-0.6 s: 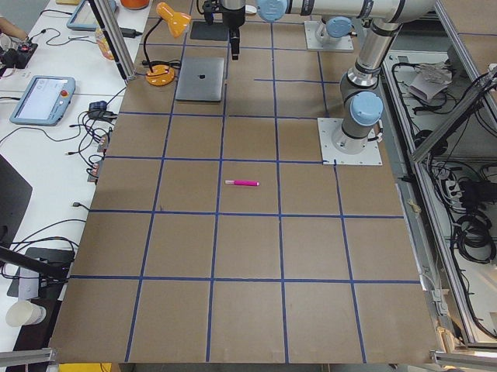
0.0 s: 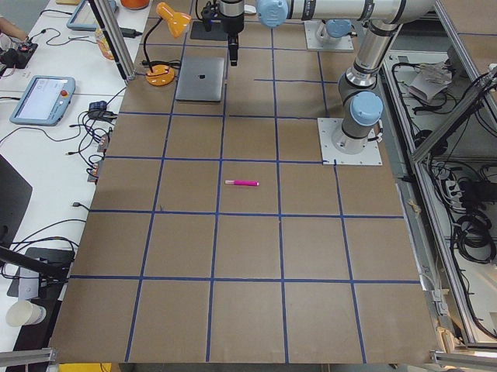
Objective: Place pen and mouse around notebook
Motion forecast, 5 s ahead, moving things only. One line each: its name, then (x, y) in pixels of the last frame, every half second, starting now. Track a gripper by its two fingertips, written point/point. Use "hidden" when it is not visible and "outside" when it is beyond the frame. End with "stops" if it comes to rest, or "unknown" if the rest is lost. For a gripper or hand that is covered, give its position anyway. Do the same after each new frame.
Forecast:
pink pen: (242, 183) (242, 183) (242, 183) (242, 183) (242, 183) (240, 176) (233, 143) (227, 110) (234, 94) (245, 85) (252, 80)
white computer mouse: (247, 9) (247, 9) (247, 9) (247, 9) (247, 9) (247, 9) (247, 9) (247, 9) (240, 7) (231, 4) (222, 7)
right gripper: (234, 66)/(234, 60) (235, 120)/(235, 113) (237, 173)/(237, 164) (238, 185)/(239, 174) (239, 191)/(240, 181) (239, 180)/(238, 175) (234, 146)/(232, 141) (229, 111)/(225, 108) (236, 95)/(231, 93) (248, 86)/(243, 85) (251, 77)/(246, 75)
left gripper: outside outside outside outside (241, 10)/(241, 4) (243, 12)/(243, 6) (243, 12)/(243, 6) (244, 13)/(244, 6) (238, 11)/(238, 4) (229, 8)/(229, 2) (220, 12)/(220, 6)

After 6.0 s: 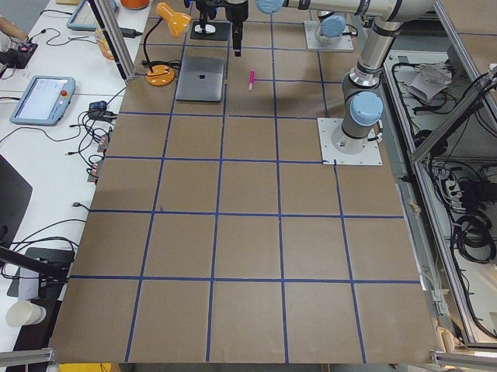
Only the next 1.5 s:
left gripper: (203, 33)/(203, 26) (205, 27)/(205, 20) (206, 21)/(206, 15) (207, 16)/(207, 10)

